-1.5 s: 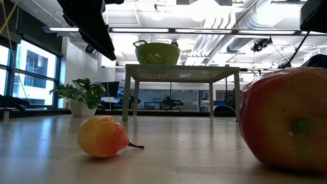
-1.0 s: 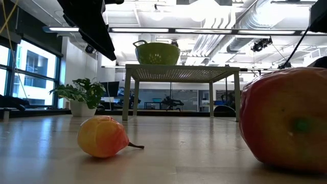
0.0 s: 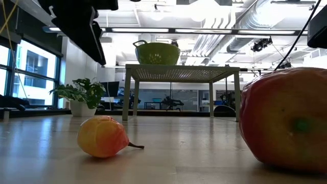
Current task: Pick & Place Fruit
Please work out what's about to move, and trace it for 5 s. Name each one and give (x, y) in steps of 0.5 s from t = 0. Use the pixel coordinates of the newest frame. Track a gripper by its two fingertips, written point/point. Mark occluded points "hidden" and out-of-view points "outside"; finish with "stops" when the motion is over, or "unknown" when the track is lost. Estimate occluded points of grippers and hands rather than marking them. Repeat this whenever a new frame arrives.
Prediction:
dark avocado: hidden hidden (227, 42) (205, 39) (188, 26) (188, 19) (182, 16) (173, 29) (169, 42) stops
robot's left gripper: (104, 64)/(100, 61) (98, 50)/(92, 44) (97, 66)/(91, 62) (107, 63)/(99, 56) (113, 58)/(104, 50) (116, 56)/(107, 47) (114, 56)/(103, 46) stops
robot's right gripper: outside outside/(308, 102) (252, 39)/(239, 61) (199, 35)/(199, 50) (180, 19)/(183, 34) (179, 13)/(182, 27) (174, 12)/(179, 23) (165, 25)/(171, 34) (163, 40)/(169, 47) (162, 40)/(168, 48) (163, 42)/(168, 50)

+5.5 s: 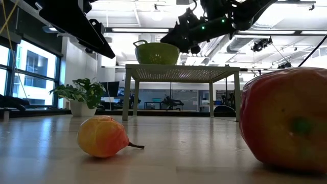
dark avocado: (168, 43) (168, 43) (161, 44) stops
robot's left gripper: (114, 57)/(102, 47) (114, 57)/(102, 47) (112, 57)/(100, 46) (116, 46)/(95, 24) (120, 45)/(88, 16) (126, 53)/(86, 18) (125, 46)/(81, 4) (129, 34)/outside (130, 51)/(56, 12) (136, 89)/(49, 76) (141, 121)/(58, 125)
robot's right gripper: (162, 41)/(168, 48) (160, 32)/(166, 42) (163, 23)/(169, 33) (178, 11)/(182, 23) (204, 3)/(202, 17) (232, 0)/(223, 19) (257, 23)/(244, 40) (276, 35)/(261, 53) (266, 29)/(254, 49) (264, 23)/(252, 45) (264, 22)/(252, 44)

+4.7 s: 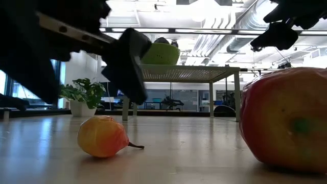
yellow-red pear: (104, 136) (104, 136) (104, 136) (106, 136) (108, 133) (114, 71) (121, 13) (144, 6) (156, 8) (158, 13) (153, 23)
robot's left gripper: (139, 105)/(56, 104) (143, 120)/(61, 123) (144, 146)/(68, 163) (134, 149)/(86, 158) (121, 154)/(90, 160) (118, 106)/(92, 104) (140, 25)/(124, 18) (159, 12)/(152, 9) (165, 16)/(164, 16) (167, 13)/(168, 12) (157, 28)/(161, 26)
robot's right gripper: (264, 22)/(252, 44) (264, 22)/(252, 44) (264, 22)/(252, 44) (264, 22)/(252, 44) (264, 22)/(252, 44) (264, 22)/(252, 44) (264, 21)/(252, 43) (262, 16)/(250, 40) stops

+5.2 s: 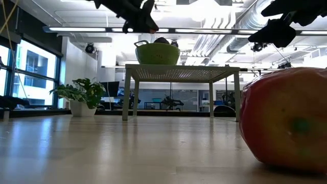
yellow-red pear: (151, 27) (153, 41) hidden hidden hidden hidden hidden hidden hidden hidden hidden
robot's left gripper: (154, 31)/(158, 29) (157, 43)/(161, 40) (157, 49)/(161, 47) (156, 50)/(162, 48) (155, 46)/(161, 44) (152, 32)/(158, 29) (150, 20)/(155, 14) (140, 10)/(144, 1) (127, 38)/(132, 28) (112, 49)/(116, 36) (100, 55)/(104, 43)
robot's right gripper: (262, 16)/(250, 39) (259, 18)/(249, 40) (258, 18)/(248, 40) (252, 21)/(246, 40) (243, 13)/(241, 33) (241, 5)/(239, 28) outside/(241, 25) outside/(242, 7) outside outside outside

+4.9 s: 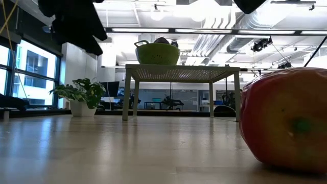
red apple: (293, 119) (293, 119) (293, 119) (293, 119) (293, 119) (295, 119) (295, 119) (265, 96) (214, 38) (185, 4) (173, 8)
robot's left gripper: (101, 54)/(106, 41) (100, 55)/(105, 42) (100, 55)/(106, 41) (100, 55)/(106, 41) (100, 55)/(106, 41) (101, 55)/(106, 41) (100, 55)/(106, 41) (100, 55)/(106, 41) (95, 59)/(100, 48) stops
robot's right gripper: outside outside outside/(229, 32) outside/(240, 62) outside/(236, 93) outside/(235, 121) outside/(248, 123) (308, 115)/(232, 113) (220, 26)/(189, 45) outside/(175, 2) outside/(164, 6)

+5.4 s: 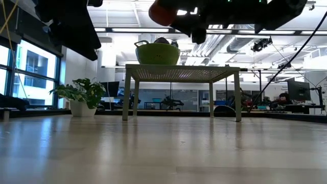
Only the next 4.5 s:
red apple: (163, 12) (161, 14) (156, 15) (169, 23) (174, 34) (174, 39) (174, 42) stops
robot's right gripper: (161, 3)/(162, 19) (156, 6)/(160, 18) (152, 10)/(157, 21) (167, 19)/(173, 27) (170, 33)/(175, 40) (167, 41)/(172, 48) (166, 40)/(172, 48) (166, 40)/(172, 48) (164, 34)/(172, 45) (165, 20)/(171, 32)

